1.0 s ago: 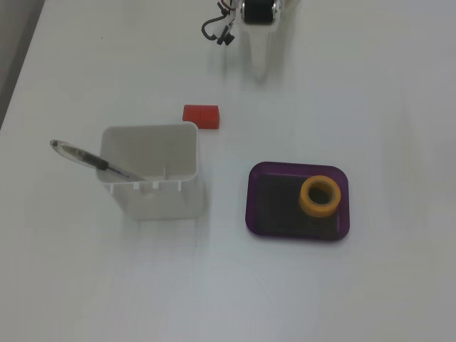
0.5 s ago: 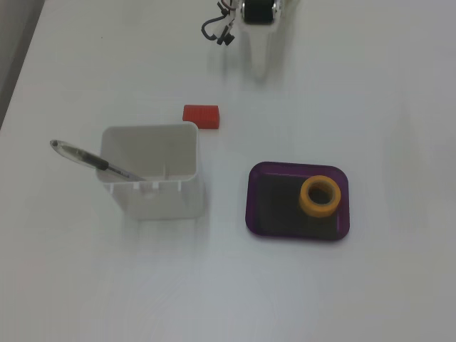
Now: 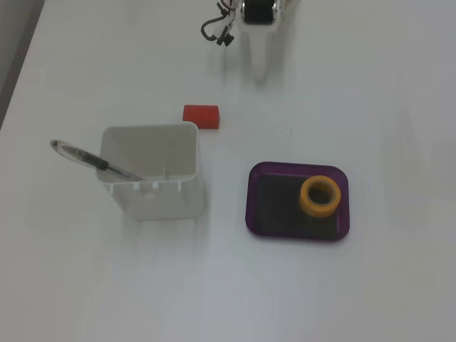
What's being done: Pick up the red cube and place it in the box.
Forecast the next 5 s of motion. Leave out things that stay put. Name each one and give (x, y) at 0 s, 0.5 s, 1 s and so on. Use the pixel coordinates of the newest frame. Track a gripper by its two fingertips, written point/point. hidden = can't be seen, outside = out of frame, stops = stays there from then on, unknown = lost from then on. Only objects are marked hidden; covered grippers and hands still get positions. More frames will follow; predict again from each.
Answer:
red cube: (201, 117) (201, 117) (201, 117) (203, 109) (206, 97) (209, 85) (293, 78) (300, 130) (276, 174) (275, 196) (274, 209)
gripper: (257, 74)/(257, 74) (245, 60)/(245, 60) (195, 91)/(187, 105) (201, 102)/(194, 119) (201, 112)/(197, 121) (207, 89)/(206, 93) (305, 75)/(306, 78) (308, 141)/(309, 145) (275, 171)/(274, 175) (275, 180)/(275, 184) (275, 177)/(274, 186)

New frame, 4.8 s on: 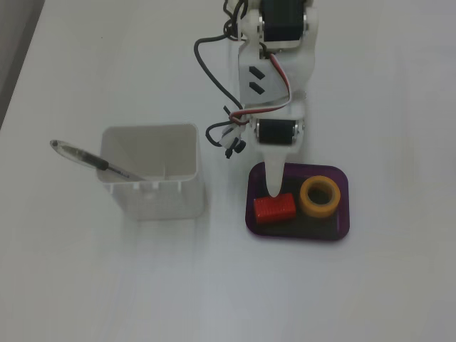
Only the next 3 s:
gripper: (275, 181)/(275, 190) (276, 137)/(275, 146) (273, 27)/(274, 30) (269, 58)/(269, 57) (268, 74)/(266, 77) stops

